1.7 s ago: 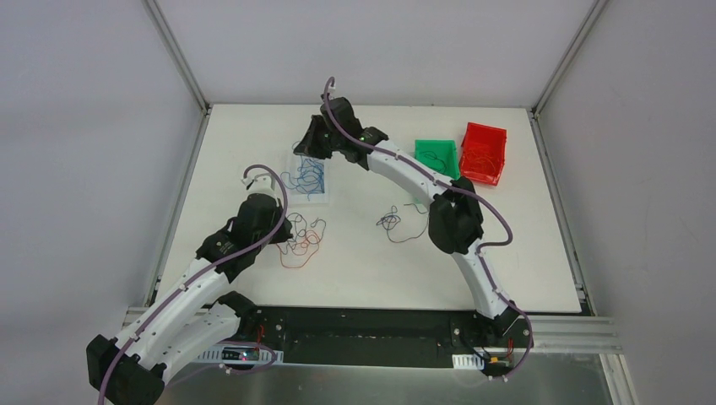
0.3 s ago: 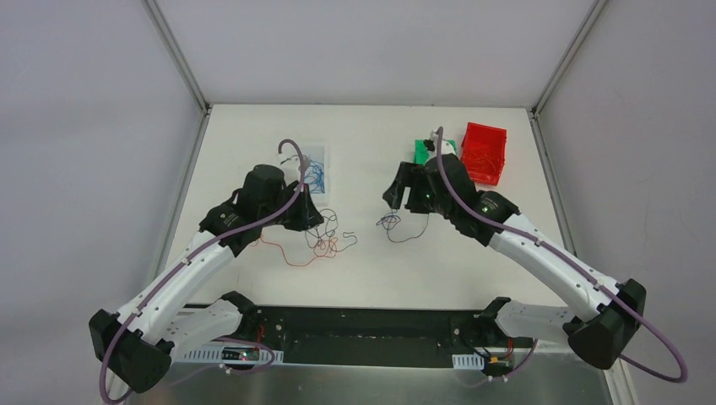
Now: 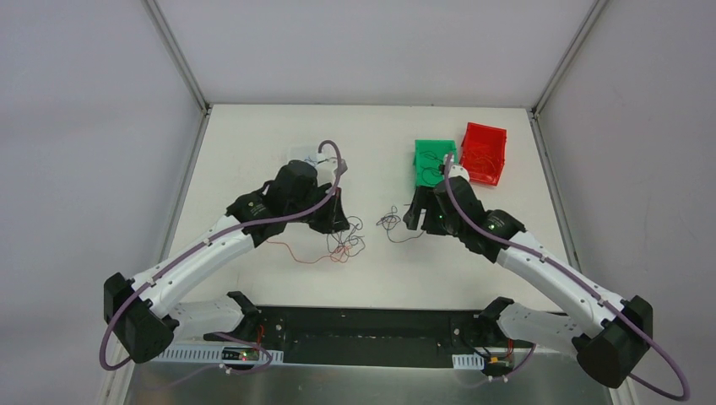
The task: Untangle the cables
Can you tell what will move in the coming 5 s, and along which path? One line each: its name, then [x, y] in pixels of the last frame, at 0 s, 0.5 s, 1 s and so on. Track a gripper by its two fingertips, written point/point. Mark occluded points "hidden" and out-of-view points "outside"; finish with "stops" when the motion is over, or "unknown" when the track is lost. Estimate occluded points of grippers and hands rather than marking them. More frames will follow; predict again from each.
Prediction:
orange cable: [321, 252] [327, 256] [333, 260] [333, 260] [333, 260] [333, 260] [334, 260] [338, 259] [342, 258] [347, 253] [358, 243]
black cable: [346, 237] [356, 245] [366, 253] [366, 253] [366, 253] [365, 252] [364, 251] [368, 246] [376, 237] [377, 229] [397, 220]
robot's left gripper: [349, 224]/[350, 224] [352, 214]/[375, 226] [319, 222]/[348, 228] [303, 247]/[334, 245] [294, 242]/[327, 238] [293, 248]/[325, 243] [297, 257]/[327, 251] [306, 268]/[334, 263] [316, 264]/[334, 254] [332, 261]/[335, 257] [332, 255]/[332, 255]
robot's right gripper: [406, 218]/[430, 220] [413, 220]/[438, 223] [411, 229]/[434, 233] [409, 241]/[433, 247] [385, 230]/[406, 235] [368, 240]/[390, 242] [352, 247]/[369, 247] [376, 240]/[376, 240] [382, 234]/[382, 234] [379, 221]/[379, 221] [407, 212]/[407, 212]

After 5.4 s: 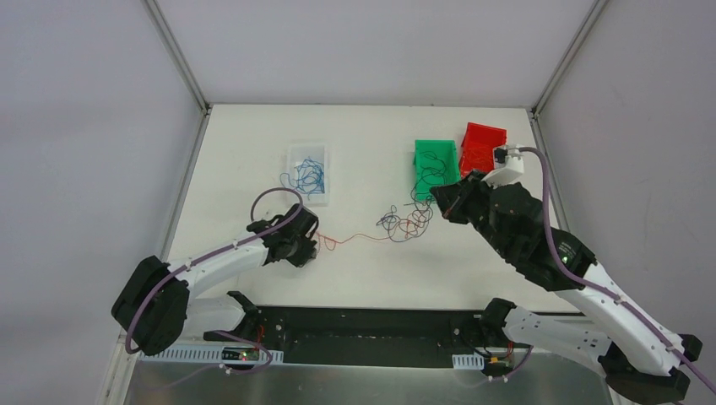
orange cable: [371, 233] [376, 231] [367, 222] [364, 223] [352, 221] [328, 219] [312, 238] [308, 246] [312, 250] stops
black cable: [416, 213] [417, 201] [412, 172] [402, 167] [416, 174] [454, 196] [497, 211] [484, 207] [441, 187] [437, 175] [435, 174]
robot's left gripper: [313, 254]/[313, 254] [328, 228]/[355, 224] [350, 212]/[371, 231] [375, 199]/[390, 220] [380, 209]/[380, 209] [297, 199]/[297, 199] [273, 216]/[273, 216] [277, 219]/[277, 218] [293, 217]/[294, 217] [299, 215]/[299, 215] [301, 215]/[301, 215]
robot's right gripper: [433, 188]/[433, 188] [428, 179]/[428, 179] [424, 147]/[424, 147] [410, 141]/[410, 141] [430, 141]/[430, 141] [525, 184]/[525, 184] [540, 194]/[540, 194] [514, 187]/[514, 187] [461, 159]/[461, 159] [453, 136]/[453, 136] [444, 144]/[444, 144]

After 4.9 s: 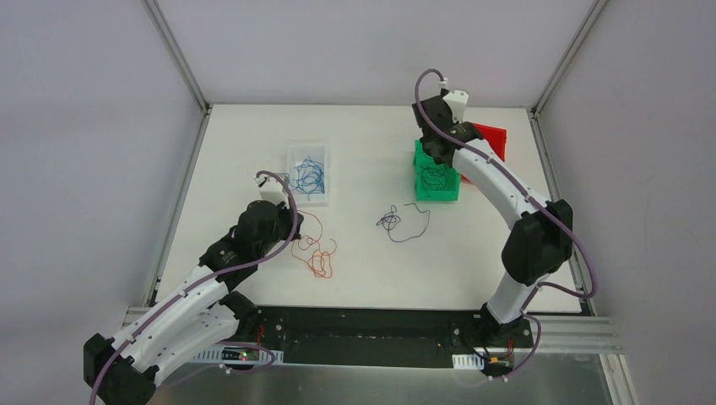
orange cable: [314, 251] [314, 251] [314, 251] [315, 252] [315, 255] [315, 255] [315, 255] [317, 255] [322, 253] [361, 249] [373, 252]
robot's left gripper: [301, 215]/[302, 215] [303, 214]/[303, 214] [303, 214]/[303, 214] [305, 216]/[306, 216] [289, 223]/[314, 224] [292, 249]/[324, 247] [287, 258]/[320, 255] [295, 265]/[327, 261] [312, 264]/[317, 263] [352, 252]/[352, 252] [333, 242]/[365, 243]
robot's right gripper: [443, 145]/[443, 145] [451, 118]/[451, 118] [431, 166]/[431, 166] [440, 159]/[440, 159] [429, 167]/[450, 174] [406, 194]/[433, 199] [407, 204]/[432, 210] [408, 199]/[433, 205] [409, 198]/[434, 205] [409, 198]/[434, 204] [400, 206]/[425, 211]

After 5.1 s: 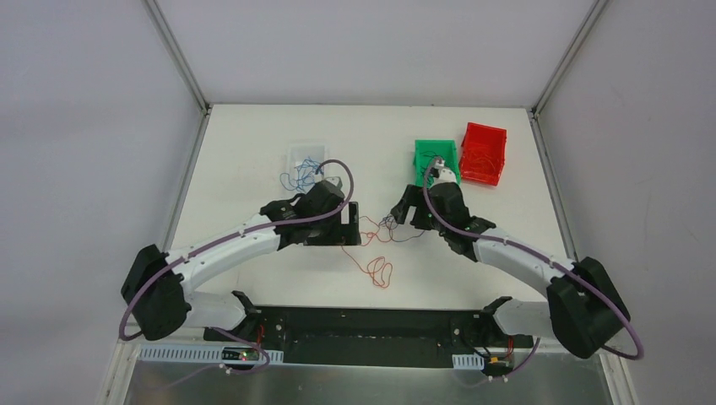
orange cable: [374, 253] [371, 253] [370, 252] [368, 251] [365, 249] [362, 248] [361, 248] [361, 248] [360, 247] [362, 238] [356, 237]
robot's left gripper: [329, 241]/[360, 241] [298, 237]/[329, 232] [318, 211]/[347, 209] [332, 211]/[357, 209] [350, 216]/[361, 215] [357, 218]/[358, 218] [355, 219]/[356, 219] [355, 218]/[355, 218] [354, 217]/[355, 217] [359, 222]/[359, 222] [361, 224]/[361, 224]
robot's right gripper: [392, 211]/[416, 214] [375, 239]/[402, 249] [380, 254]/[399, 277] [370, 250]/[386, 275] [369, 237]/[382, 260] [365, 233]/[377, 254] [373, 243]/[390, 263] [357, 252]/[371, 273] [358, 247]/[369, 267] [372, 223]/[380, 249] [363, 215]/[372, 242]

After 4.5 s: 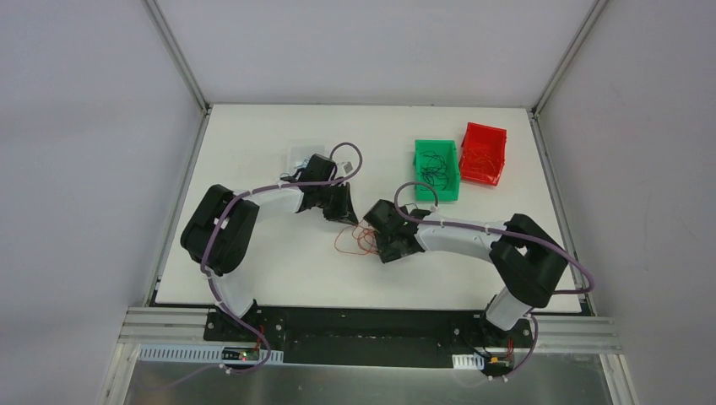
orange cable: [362, 238] [357, 237] [352, 236] [385, 225] [447, 192] [471, 176] [467, 174] [473, 172] [499, 179] [491, 164] [485, 158]
dark purple cable: [402, 220] [402, 220] [402, 220] hidden [423, 205] [421, 205] [420, 206] [414, 209] [347, 206] [338, 218] [335, 224]
robot's left gripper: [359, 221]/[359, 221] [361, 224]/[361, 224] [357, 228]/[357, 228] [321, 208]/[331, 208] [318, 206]/[325, 206] [334, 214]/[355, 218] [384, 213]/[406, 216] [410, 207]/[410, 207] [340, 204]/[340, 204] [336, 217]/[336, 217] [332, 223]/[332, 223]
robot's right gripper: [372, 226]/[380, 250] [364, 215]/[373, 242] [359, 229]/[359, 229] [373, 223]/[373, 223] [456, 165]/[456, 165] [485, 165]/[485, 165] [469, 164]/[469, 164] [474, 161]/[474, 161] [523, 171]/[523, 171] [514, 147]/[514, 147] [499, 144]/[499, 144]

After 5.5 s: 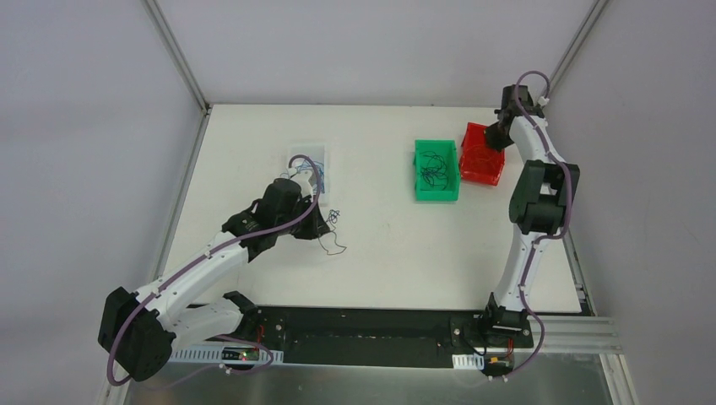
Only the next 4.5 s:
dark purple cable: [332, 227] [329, 234] [328, 239] [325, 249] [321, 249] [321, 249] [321, 249] [321, 249] [317, 249] [312, 245]
robot's left gripper: [329, 228]/[329, 228] [325, 233]/[326, 233] [325, 236]/[326, 236] [310, 241]/[329, 242] [300, 241]/[332, 244] [312, 235]/[343, 245] [321, 237]/[349, 255] [319, 240]/[345, 260] [306, 237]/[334, 252] [300, 232]/[330, 240]
robot's right gripper: [489, 146]/[489, 146] [478, 151]/[485, 160] [490, 132]/[505, 151] [453, 167]/[470, 184] [431, 187]/[451, 201] [435, 181]/[455, 196] stops

